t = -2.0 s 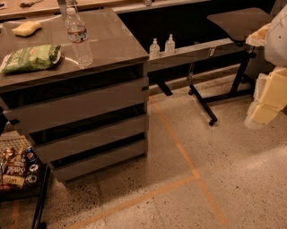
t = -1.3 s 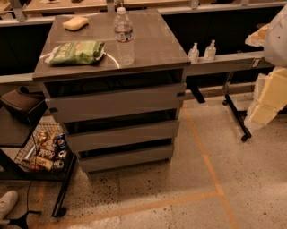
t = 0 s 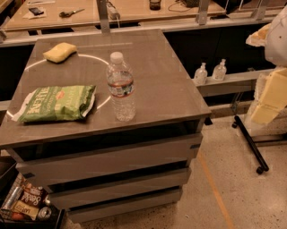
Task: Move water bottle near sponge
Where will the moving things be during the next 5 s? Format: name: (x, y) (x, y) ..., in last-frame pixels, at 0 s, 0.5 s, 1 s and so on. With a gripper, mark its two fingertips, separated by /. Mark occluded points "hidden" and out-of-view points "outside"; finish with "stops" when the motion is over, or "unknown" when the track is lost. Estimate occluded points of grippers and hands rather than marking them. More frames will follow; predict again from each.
clear plastic water bottle: (121, 88) (151, 114) (161, 123) stops
robot gripper: (249, 125)/(247, 42) (249, 125)/(247, 42) (246, 126)/(245, 43) (239, 129)/(239, 47) (226, 136)/(228, 55) (213, 140)/(217, 62) (199, 139)/(205, 64) (190, 146)/(195, 70) (181, 153)/(186, 75) (172, 156)/(177, 80) (163, 152)/(169, 85)

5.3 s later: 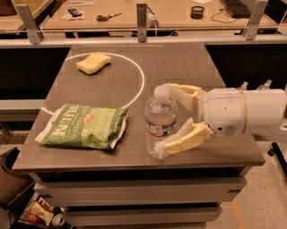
clear plastic water bottle: (161, 123) (160, 122) (159, 121) (158, 115) (157, 101) (157, 80) (153, 45) (145, 22) (129, 21) (113, 20) (107, 20)
robot gripper: (157, 149)/(163, 88) (152, 134)/(159, 97) (148, 127)/(156, 100) (147, 122)/(154, 95) (145, 107)/(153, 81) (144, 85)/(152, 60) (140, 47)/(148, 24) (131, 21)/(139, 0) (115, 19)/(123, 1) (100, 18)/(108, 2) (93, 17)/(101, 3)

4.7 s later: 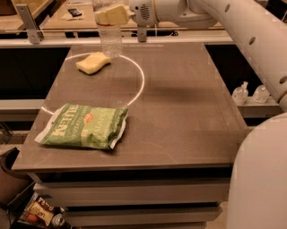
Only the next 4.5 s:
clear plastic water bottle: (108, 20) (105, 23) (102, 30) (102, 36) (106, 40) (108, 44) (109, 46) stops
robot gripper: (95, 17)/(102, 3) (92, 19)/(100, 5) (89, 26)/(96, 13) (89, 32)/(96, 19) (94, 37)/(100, 26) (97, 41)/(103, 30) (99, 43)/(105, 32) stops

